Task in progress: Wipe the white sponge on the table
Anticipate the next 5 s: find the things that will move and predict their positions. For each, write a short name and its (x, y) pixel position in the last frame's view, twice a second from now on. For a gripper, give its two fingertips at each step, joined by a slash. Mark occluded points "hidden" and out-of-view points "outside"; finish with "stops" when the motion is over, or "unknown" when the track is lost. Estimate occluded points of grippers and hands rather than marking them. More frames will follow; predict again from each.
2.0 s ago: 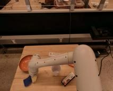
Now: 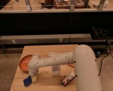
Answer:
blue sponge: (28, 81) (29, 81) (30, 80) (30, 79) (31, 79) (32, 78) (32, 78) (33, 77) (34, 76) (34, 76) (35, 75)

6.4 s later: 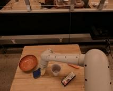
blue sponge: (37, 73) (38, 72) (39, 71) (41, 70) (42, 69) (43, 68) (44, 67) (45, 66) (46, 65) (48, 64) (49, 63)
clear plastic cup: (56, 70) (57, 70) (57, 70) (57, 70) (58, 70) (58, 70) (58, 70) (59, 71) (59, 71) stops
robot's right gripper: (39, 71)/(39, 70) (43, 71)/(42, 69) (46, 71)/(45, 69) (47, 70)/(47, 68) (49, 69)/(49, 68) (50, 68)/(50, 67) (52, 67)/(52, 66) (52, 66)/(51, 64) (52, 64)/(52, 63) (52, 62)/(51, 61) (51, 62)/(50, 60)

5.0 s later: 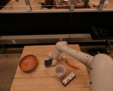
blue sponge: (49, 63) (49, 62) (48, 62) (48, 61) (48, 61) (48, 60) (48, 60) (48, 60) (47, 60) (44, 62) (44, 66)
robot's right gripper: (51, 62)/(50, 60) (51, 61)/(50, 60) (50, 60)/(50, 59) (50, 59)/(50, 58) (50, 59)/(50, 58) (50, 59)/(50, 58) (50, 59)/(50, 58) (50, 59)/(50, 58) (49, 59)/(49, 57) (45, 59)/(45, 59) (46, 63)/(46, 62)

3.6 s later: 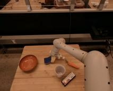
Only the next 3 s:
blue sponge: (48, 60) (46, 61) (44, 62) (44, 67) (49, 67) (51, 65) (51, 62)
robot's right gripper: (50, 59)/(50, 57) (48, 59)/(48, 58) (46, 60)/(45, 59) (47, 64)/(46, 63) (51, 65)/(51, 65) (53, 64)/(53, 63) (53, 60)/(53, 59)

